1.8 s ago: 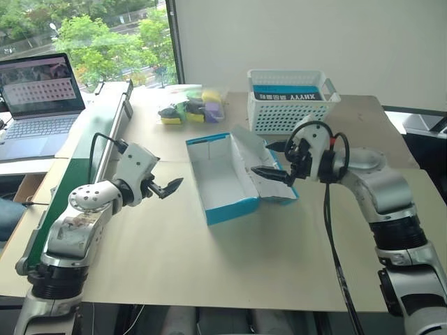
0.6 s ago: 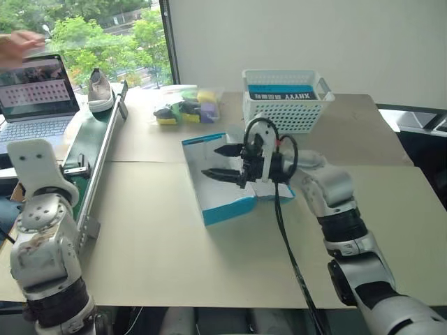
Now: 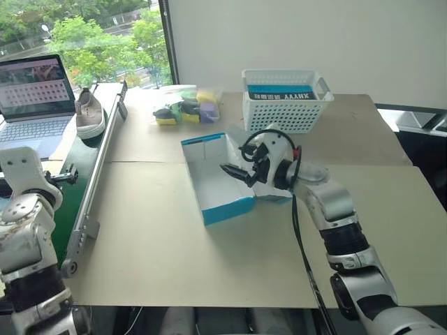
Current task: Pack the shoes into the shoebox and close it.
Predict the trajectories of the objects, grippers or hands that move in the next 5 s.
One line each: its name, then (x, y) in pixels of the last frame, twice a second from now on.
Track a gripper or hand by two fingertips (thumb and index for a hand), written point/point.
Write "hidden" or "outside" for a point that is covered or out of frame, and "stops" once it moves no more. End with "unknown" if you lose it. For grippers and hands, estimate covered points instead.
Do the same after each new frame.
grey sneaker with white sole: (89, 115) (76, 136) (75, 154) (98, 105) (191, 104) (238, 108) (243, 113) (222, 106) (217, 156) (222, 169) (224, 168)
grey sneaker with white sole: hidden hidden hidden hidden hidden hidden hidden hidden hidden (3, 57) (51, 74)
left gripper: (75, 174)/(20, 177) (85, 142)/(59, 141) (82, 163)/(71, 158) (93, 112)/(85, 107) (186, 111)/(178, 107) (233, 113)/(226, 109) (239, 112)/(224, 110) (194, 98)/(181, 98) (185, 75)/(174, 75) (184, 61)/(173, 62) (165, 90)/(147, 92)
right gripper: (219, 165)/(239, 148) (221, 164)/(243, 147) (226, 163)/(248, 147) (224, 151)/(246, 140) (239, 110)/(248, 113) (248, 96)/(252, 106) (252, 102)/(254, 109) (228, 89)/(232, 89) (217, 140)/(221, 136) (220, 157)/(220, 143) (222, 131)/(232, 118)
human hand: outside outside outside outside outside outside outside outside outside (7, 49)/(15, 44) (22, 58)/(31, 48)

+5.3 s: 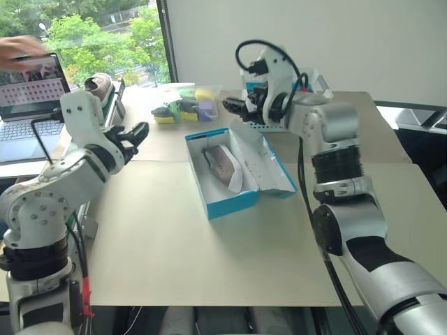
grey sneaker with white sole: (98, 91) (92, 110) (84, 132) (74, 156) (83, 153) (142, 121) (206, 121) (219, 129) (221, 134) (226, 146) (221, 170)
left gripper: (147, 124)/(122, 126) (106, 153)/(63, 156) (83, 178)/(29, 180) (79, 194)/(33, 193) (97, 171)/(69, 166) (155, 138)/(136, 135) (216, 139)/(197, 136) (228, 147)/(206, 140) (212, 152)/(186, 140) (181, 155)/(155, 141) (185, 158)/(161, 142)
right gripper: (223, 102)/(243, 96) (204, 128)/(225, 114) (191, 159)/(210, 139) (188, 169)/(206, 148) (191, 150)/(211, 134) (205, 119)/(220, 119) (226, 113)/(233, 125) (230, 118)/(235, 128) (229, 125)/(234, 128) (227, 132)/(232, 129) (221, 158)/(224, 151)

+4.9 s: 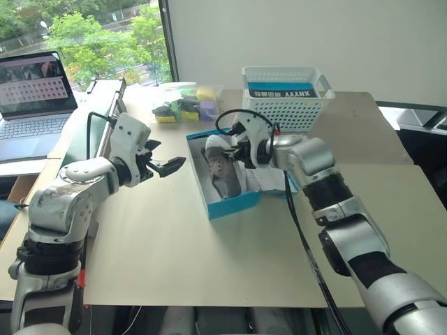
grey sneaker with white sole: (223, 167) (215, 178) (215, 178) (215, 178) (213, 179) (212, 180) (212, 180) (210, 180) stops
blue shoebox with hinged lid: (237, 171) (237, 171) (237, 171) (237, 171) (237, 171) (237, 171) (237, 171) (237, 171) (238, 168) (233, 161) (219, 160)
left gripper: (186, 158)/(161, 142) (186, 159)/(161, 143) (192, 165)/(168, 147) (194, 165)/(171, 146) (189, 165)/(165, 146) (190, 167)/(168, 147) (203, 179)/(188, 155) (205, 180)/(195, 151) (200, 182)/(190, 153) (198, 181)/(189, 153) (195, 185)/(184, 156)
right gripper: (223, 154)/(228, 147) (215, 177)/(212, 167) (214, 185)/(210, 170) (213, 151)/(219, 131) (211, 172)/(210, 153) (210, 178)/(206, 163) (234, 146)/(240, 143) (265, 218)/(269, 216) (274, 190)/(278, 188) (271, 169)/(276, 167) (249, 165)/(254, 162)

